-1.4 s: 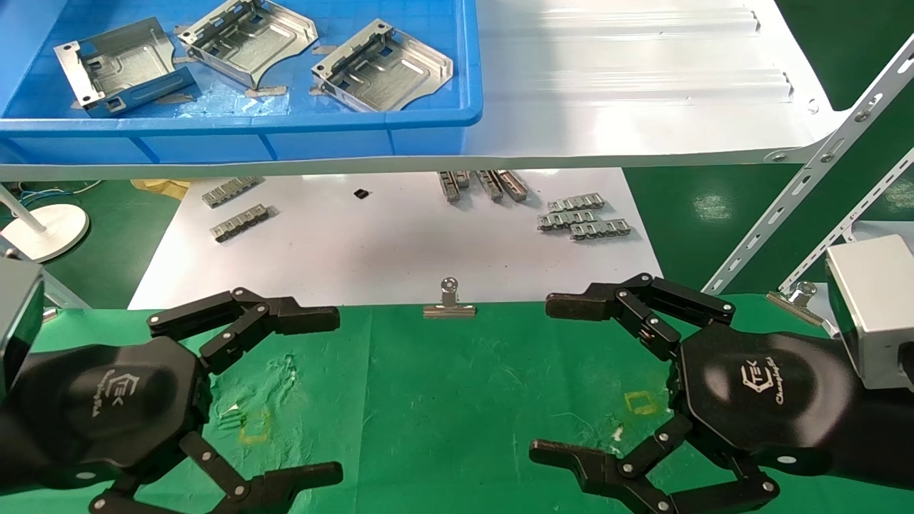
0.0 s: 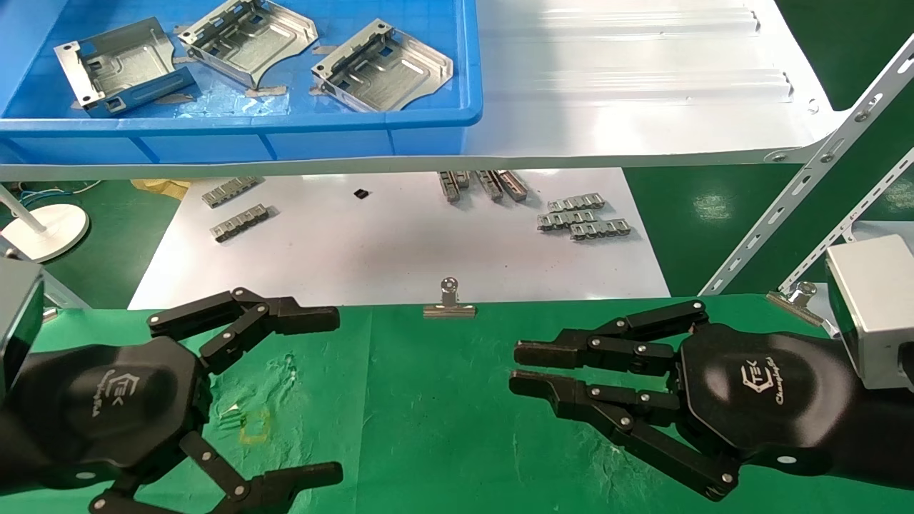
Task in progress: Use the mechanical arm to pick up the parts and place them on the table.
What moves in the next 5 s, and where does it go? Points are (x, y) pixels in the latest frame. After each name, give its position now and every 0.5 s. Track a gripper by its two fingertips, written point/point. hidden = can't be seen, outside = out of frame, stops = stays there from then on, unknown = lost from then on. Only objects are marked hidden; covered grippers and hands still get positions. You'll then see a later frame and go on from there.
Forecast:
stamped metal bracket: (247, 39) (247, 39) (247, 39) (247, 39) (247, 39) (271, 42) (277, 14) (271, 96) (262, 257) (254, 389) (256, 405)
blue plastic bin: (228, 60) (228, 60) (228, 60) (228, 60) (228, 60) (240, 60) (250, 60) stops
stamped metal bracket: (124, 67) (124, 67) (124, 67) (124, 67) (124, 67) (135, 68) (143, 68) stops
stamped metal bracket: (381, 67) (381, 67) (381, 67) (381, 67) (381, 67) (392, 68) (402, 68) stops
robot's left gripper: (334, 451)/(332, 327) (317, 213)/(288, 124) outside outside (236, 7)/outside (253, 27)/(228, 15) outside outside (256, 122)/(251, 110) (248, 342)/(248, 331) (250, 376)/(250, 365)
robot's right gripper: (514, 388)/(517, 348) (513, 372)/(514, 363) (513, 371)/(514, 364) (513, 371)/(514, 364) (513, 371)/(514, 364) (513, 371)/(514, 364) (513, 377)/(515, 359) (517, 403)/(522, 337) (530, 437)/(537, 313) (538, 452)/(545, 305) (539, 453)/(546, 304)

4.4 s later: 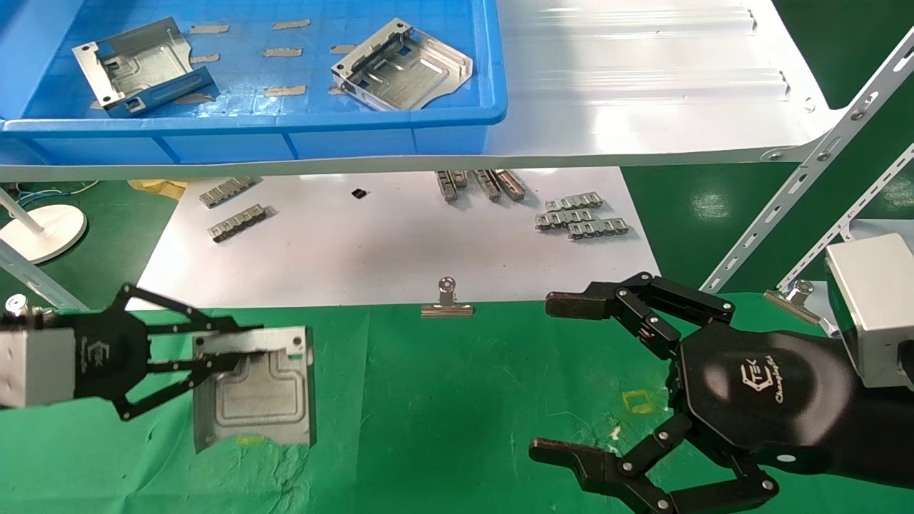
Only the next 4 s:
stamped metal bracket: (254, 385) (256, 401) (257, 414) stops
robot's left gripper: (248, 313)/(247, 302) (248, 376)/(249, 366) (255, 370)/(255, 351) (250, 366)/(245, 321) (263, 369)/(254, 303) (288, 364)/(275, 288) (310, 373)/(297, 287) (328, 414)/(321, 307) (335, 464)/(334, 334)

